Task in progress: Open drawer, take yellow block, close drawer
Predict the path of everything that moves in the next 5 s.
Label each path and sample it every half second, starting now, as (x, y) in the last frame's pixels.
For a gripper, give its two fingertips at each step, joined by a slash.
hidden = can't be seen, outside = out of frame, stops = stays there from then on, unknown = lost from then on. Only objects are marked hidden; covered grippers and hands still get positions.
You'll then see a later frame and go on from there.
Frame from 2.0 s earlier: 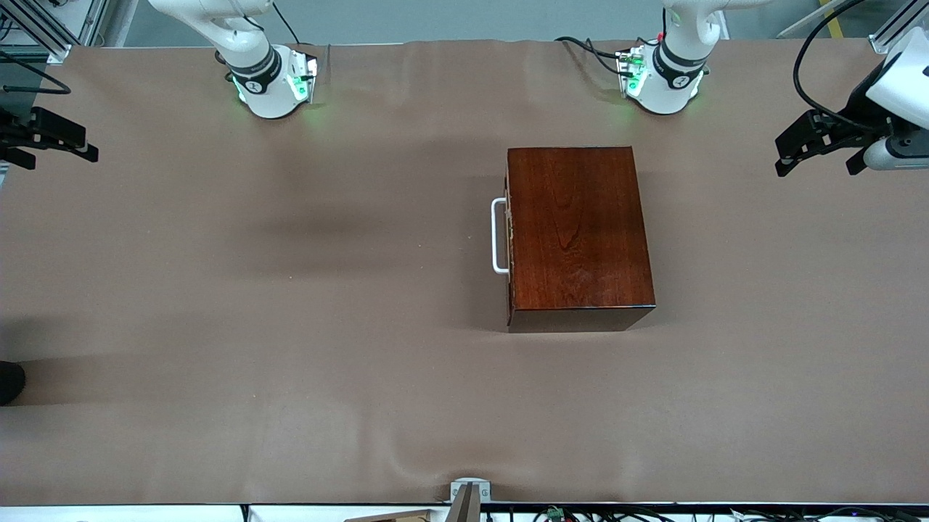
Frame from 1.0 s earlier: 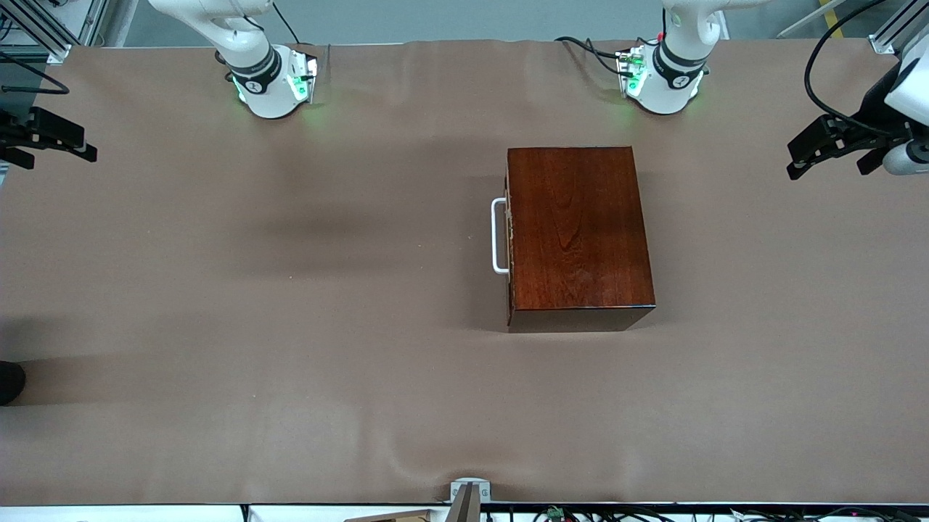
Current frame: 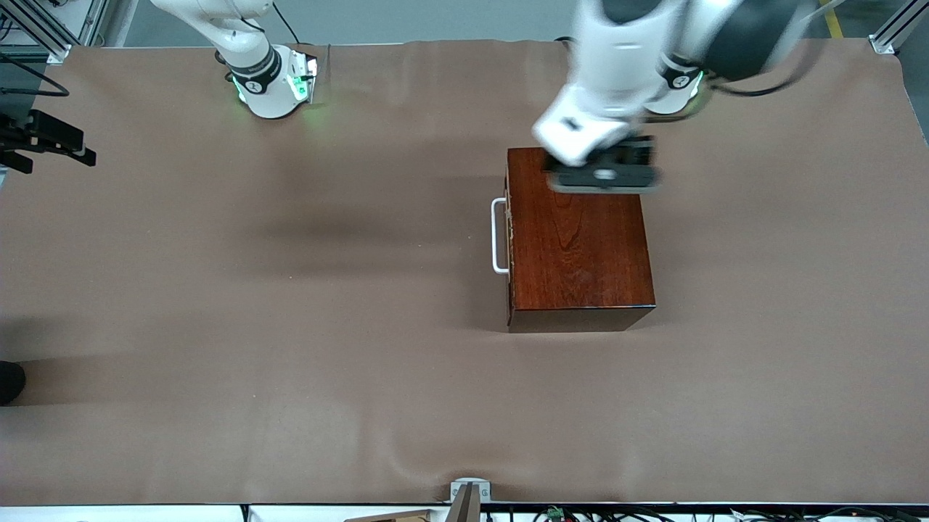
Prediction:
wooden drawer with white handle: (568, 238) (568, 238) (568, 238) (568, 238) (568, 238) (567, 238) (559, 238) (545, 239) (531, 239) (520, 240) (509, 240)
yellow block: hidden hidden hidden hidden hidden hidden hidden hidden (498, 222) (487, 223) (476, 224)
robot's left gripper: (565, 181)/(621, 181) (475, 201)/(525, 200) (434, 217)/(479, 210) (446, 225)/(486, 217) (460, 231)/(499, 222) (464, 240)/(501, 232) (452, 246)/(490, 237) (429, 241)/(467, 231) (418, 238)/(457, 226) (396, 235)/(435, 225) (391, 236)/(430, 226)
robot's right gripper: (34, 167)/(93, 160) (35, 169)/(94, 162) (34, 168)/(93, 161) (31, 162)/(89, 156) (33, 162)/(91, 156) (37, 163)/(95, 157) (42, 165)/(99, 159) (50, 164)/(105, 161) (55, 164)/(110, 162) (77, 162)/(131, 164) (98, 158)/(152, 165)

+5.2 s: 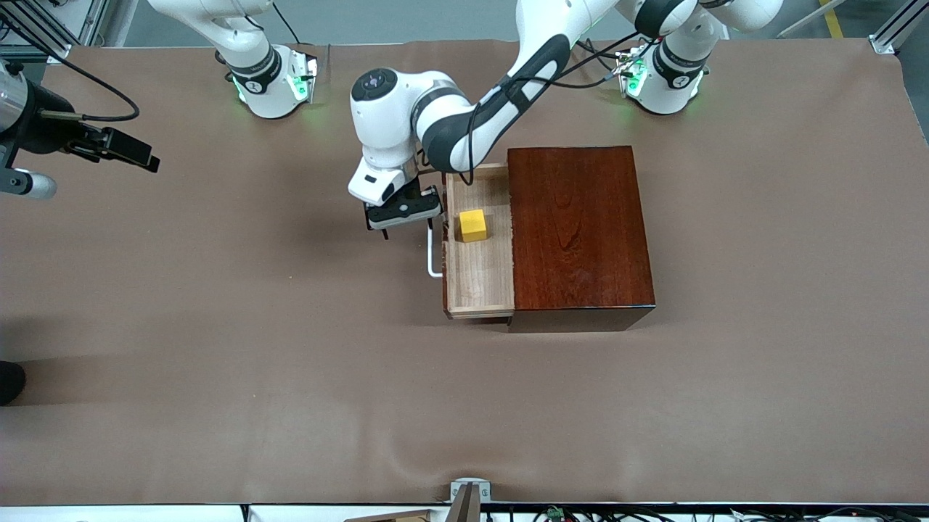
robot's left gripper: (387, 236)/(427, 226) (413, 227)/(460, 215) (530, 207)/(589, 193) (680, 212)/(748, 204) (766, 205)/(836, 196) (798, 204)/(868, 198) (821, 198)/(893, 190) (816, 187)/(887, 181) (793, 178)/(860, 176) (778, 170)/(845, 170) (785, 172)/(852, 171)
robot's right gripper: (102, 157)/(156, 165) (121, 151)/(170, 170) (185, 144)/(226, 176) (244, 157)/(275, 197) (332, 166)/(356, 209) (388, 174)/(404, 218) (427, 180)/(439, 224) (459, 185)/(469, 226) (462, 193)/(472, 231) (470, 201)/(479, 236) (470, 211)/(475, 233)

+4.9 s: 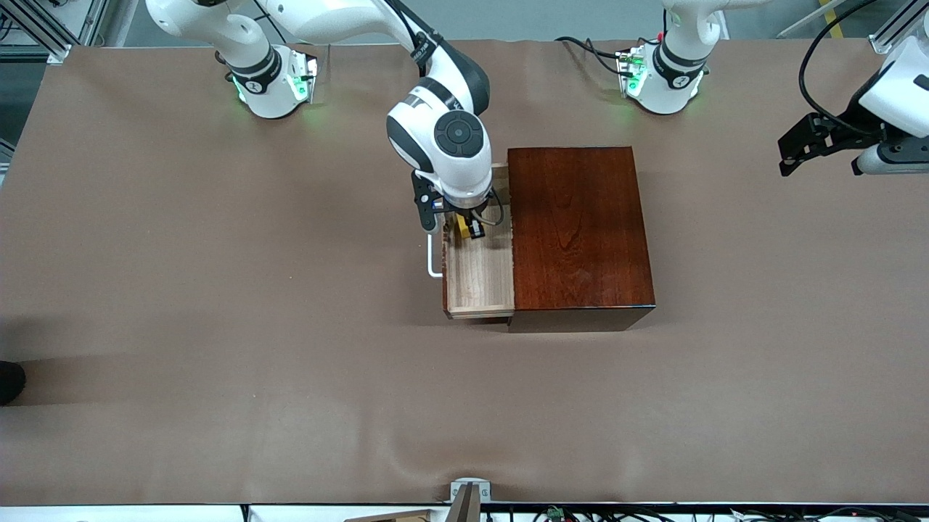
yellow block: (470, 225) (468, 221) (449, 231) (425, 244) (380, 259) (329, 268) (293, 273) (263, 277) (232, 282) (217, 284) (207, 286)
robot's left gripper: (785, 172)/(852, 170) (781, 180)/(846, 179) (719, 180)/(783, 185) (628, 196)/(685, 194) (527, 207)/(578, 198) (443, 228)/(487, 209) (399, 244)/(435, 221) (385, 261)/(414, 236) (387, 268)/(410, 240) (401, 267)/(421, 237) (421, 268)/(439, 235)
robot's right gripper: (469, 210)/(475, 232) (470, 211)/(475, 234) (449, 219)/(452, 244) (426, 230)/(432, 256) (373, 247)/(384, 272) (314, 259)/(332, 280) (285, 264)/(304, 281) (250, 271)/(272, 283) (218, 276)/(240, 283) (195, 281)/(218, 285) (193, 281)/(215, 284)

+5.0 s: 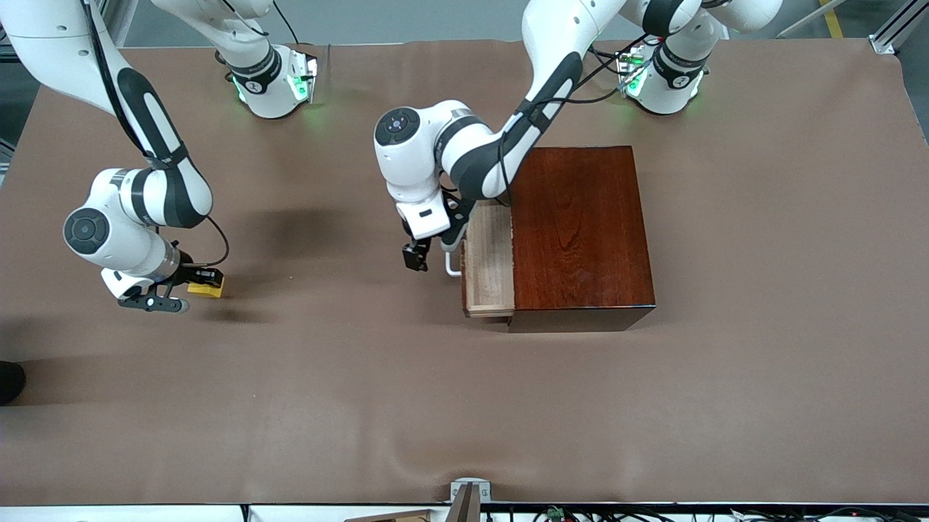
wooden drawer with white handle: (524, 239) (544, 239) (565, 238) stops
robot's left gripper: (424, 268)/(441, 235) (448, 267)/(462, 232) (472, 260)/(484, 223) (477, 260)/(488, 223) (451, 257)/(469, 221) (469, 236)/(498, 199) (557, 230)/(595, 193) (652, 212)/(697, 180) (744, 222)/(798, 197) (785, 224)/(846, 206) (791, 210)/(857, 200)
robot's right gripper: (193, 281)/(215, 283) (190, 282)/(212, 283) (182, 280)/(219, 283) (162, 274)/(202, 277) (145, 263)/(187, 268) (111, 226)/(159, 230) (81, 193)/(135, 196) (65, 167)/(124, 167) (65, 171)/(123, 167) (60, 172)/(118, 168) (55, 172)/(113, 168)

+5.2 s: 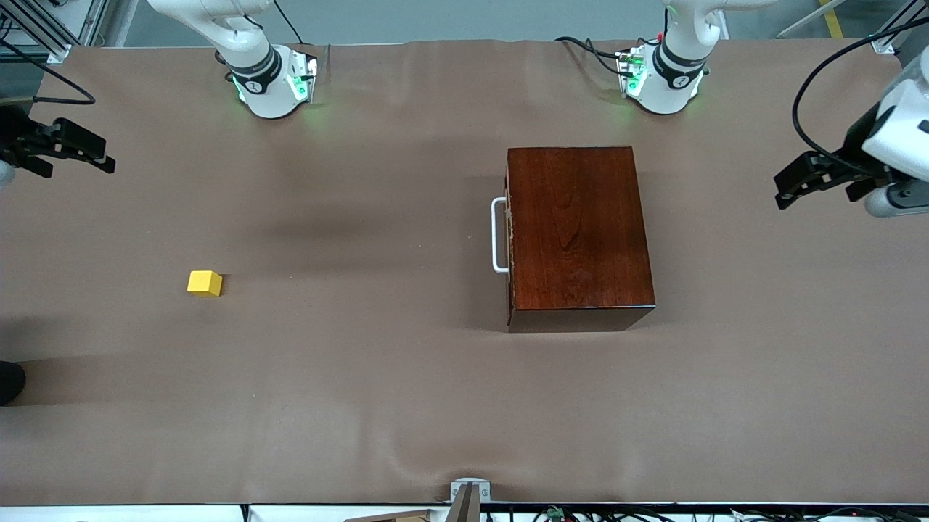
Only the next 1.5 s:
robot's left gripper: (781, 204)/(846, 197) (757, 182)/(821, 178) (785, 165)/(848, 163) (788, 165)/(852, 164)

